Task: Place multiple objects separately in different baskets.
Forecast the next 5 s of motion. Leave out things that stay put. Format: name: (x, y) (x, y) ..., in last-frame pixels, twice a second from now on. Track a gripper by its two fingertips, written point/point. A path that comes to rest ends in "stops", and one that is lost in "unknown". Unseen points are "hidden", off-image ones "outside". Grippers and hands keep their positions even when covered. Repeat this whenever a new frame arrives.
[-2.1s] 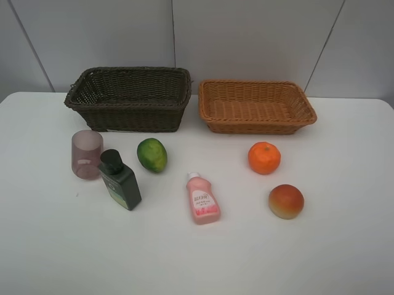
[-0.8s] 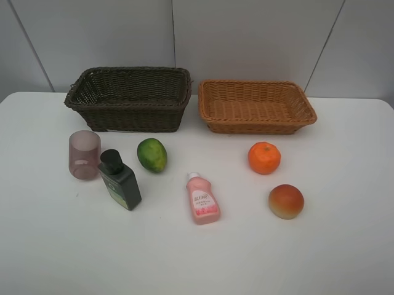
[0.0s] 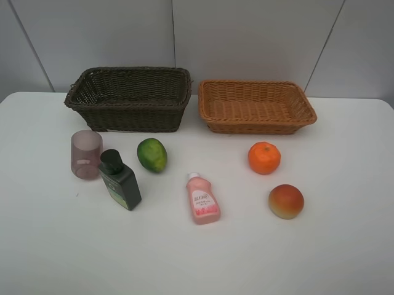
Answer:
black robot gripper: outside outside (295, 127)/(342, 122) (254, 132)/(296, 131) (239, 141)/(282, 138) (243, 146)/(287, 143) (245, 149)/(287, 146) (243, 150)/(284, 148) (242, 156)/(282, 153) (243, 163)/(282, 160) (248, 165)/(280, 162)

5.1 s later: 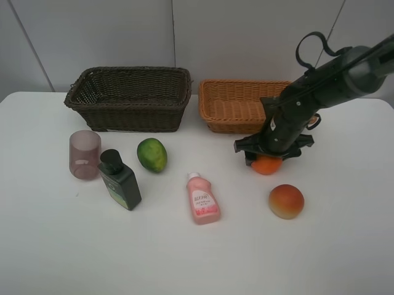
orange: (267, 159) (267, 159) (276, 152) (279, 125) (271, 99) (264, 92) (258, 99) (254, 104) (251, 103) stops
black robot gripper: (249, 165)/(280, 162) (249, 165)/(280, 162) (256, 160)/(290, 154) (258, 133)/(295, 125) (252, 107)/(287, 99) (247, 99)/(278, 93) (242, 103)/(272, 98) (241, 103)/(273, 98) (241, 97)/(278, 92) (256, 118)/(298, 114) (267, 163)/(312, 163)

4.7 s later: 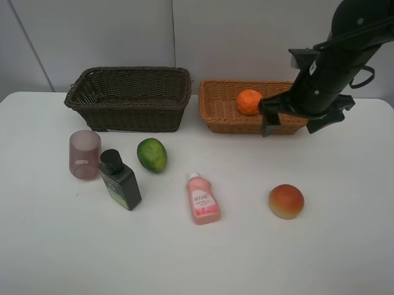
red-yellow peach: (286, 202) (286, 202) (286, 202) (286, 202) (287, 202) (288, 202) (289, 202) (288, 193) (287, 173) (278, 137) (270, 101)
black robot gripper: (266, 135)/(310, 132) (267, 183)/(314, 185) (265, 186)/(312, 188) (264, 197)/(310, 199) (265, 209)/(308, 209) (269, 210)/(305, 210) (271, 210)/(304, 209) (270, 201)/(304, 200) (268, 182)/(303, 179) (260, 146)/(294, 141) (254, 108)/(285, 103)

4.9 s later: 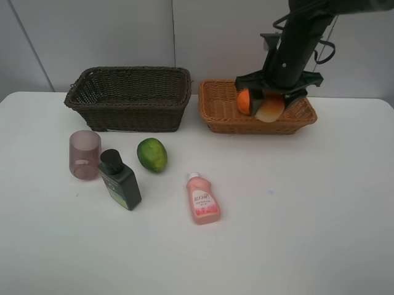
red-yellow peach: (269, 107) (272, 83) (276, 95) (276, 102) (276, 108) (276, 108) (276, 108) (276, 108) hidden hidden hidden
black robot gripper: (253, 115)/(285, 109) (258, 87)/(286, 85) (262, 99)/(290, 97) (261, 97)/(294, 96) (260, 95)/(298, 95) (231, 120)/(274, 116) (201, 187)/(250, 175) (176, 205)/(228, 195) (174, 209)/(224, 198) (174, 206)/(221, 196) (173, 205)/(219, 195)

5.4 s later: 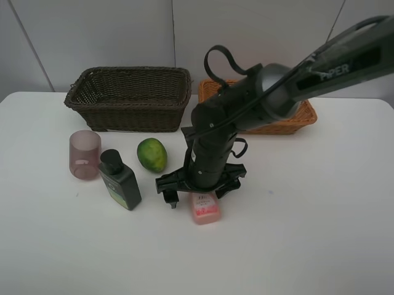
pink bottle with white cap: (203, 199) (202, 200) (201, 200) (201, 200) (197, 164) (173, 106) (158, 80) (149, 66) (155, 74) (158, 86) (156, 96)
black robot gripper: (173, 208)/(219, 198) (179, 208)/(216, 199) (186, 208)/(214, 200) (186, 208)/(214, 200) (182, 177)/(210, 165) (159, 118)/(187, 106) (147, 93)/(172, 84) (142, 80)/(162, 74) (147, 88)/(167, 83) (148, 95)/(172, 90) (148, 87)/(180, 82)

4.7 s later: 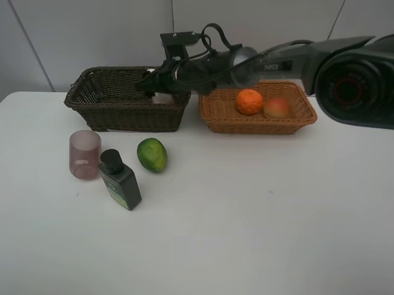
pink bottle with white cap: (159, 90) (153, 101) stops
black robot gripper: (147, 95)/(175, 91) (150, 82)/(184, 77) (180, 100)/(215, 95) (262, 111)/(304, 109) (351, 93)/(382, 94) outside outside outside outside outside outside

